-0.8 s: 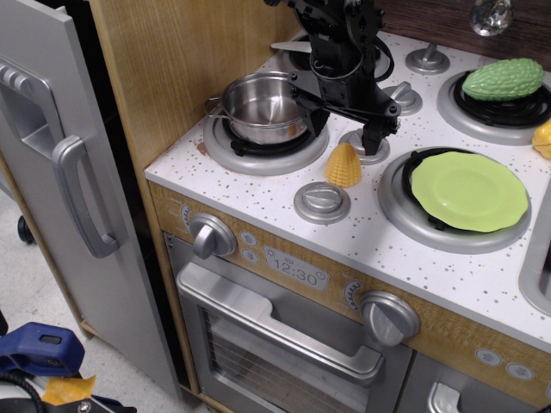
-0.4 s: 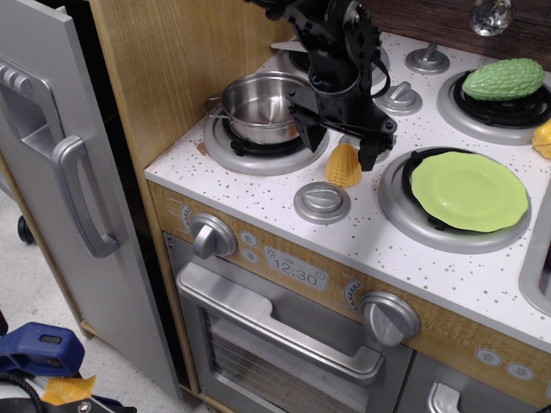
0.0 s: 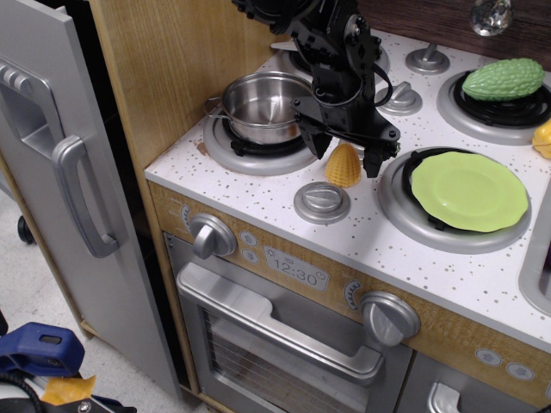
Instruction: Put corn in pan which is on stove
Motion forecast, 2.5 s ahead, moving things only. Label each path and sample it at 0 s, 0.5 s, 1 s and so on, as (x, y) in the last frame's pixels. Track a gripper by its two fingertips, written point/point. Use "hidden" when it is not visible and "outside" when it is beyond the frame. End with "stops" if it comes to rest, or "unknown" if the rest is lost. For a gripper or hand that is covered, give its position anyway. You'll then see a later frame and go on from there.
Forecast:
yellow toy corn: (343, 166) (340, 154) (337, 142) (305, 110) (255, 65) (263, 111)
black robot gripper: (319, 158)/(372, 177) (317, 152)/(363, 170) (314, 145)/(354, 162) (284, 115)/(319, 132) (236, 70)/(267, 87) (227, 76)/(264, 98)

